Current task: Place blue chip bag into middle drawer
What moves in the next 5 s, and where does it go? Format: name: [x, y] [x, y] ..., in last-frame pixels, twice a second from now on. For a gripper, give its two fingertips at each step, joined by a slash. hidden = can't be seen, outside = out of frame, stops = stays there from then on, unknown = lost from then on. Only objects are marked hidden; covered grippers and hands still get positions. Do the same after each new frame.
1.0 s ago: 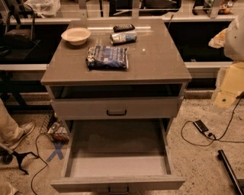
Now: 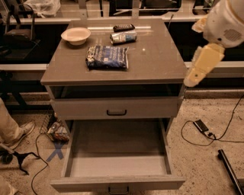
blue chip bag: [107, 58] [107, 58] [107, 58] [107, 58] [107, 58] [106, 58] [104, 59] [104, 57] [104, 55] [119, 51] [135, 47]
robot gripper with yellow fingers: [188, 85]/[188, 75] [157, 61]/[158, 52] [141, 56]/[143, 46] [131, 65]/[131, 52] [122, 72]/[124, 55] [119, 73]/[121, 57] [116, 72]/[119, 58] [117, 69]/[119, 61] [118, 63]/[119, 58] [136, 59]/[137, 54] [154, 55]/[154, 51]

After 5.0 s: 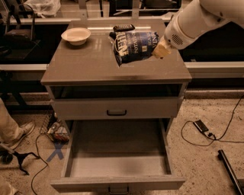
blue chip bag: [135, 47] [137, 57] [144, 84] [139, 113] [134, 127] [135, 135] [136, 143] [133, 143] [127, 141] [133, 154] [133, 154]
robot gripper with yellow fingers: [154, 55]/[154, 51] [156, 65]/[156, 61] [162, 92]/[161, 88] [157, 119]/[156, 114] [151, 133]/[151, 129] [150, 142]/[150, 138] [149, 150]/[149, 146] [144, 151]/[144, 146] [137, 150]/[136, 144] [125, 152]/[127, 143] [125, 153]/[127, 144]

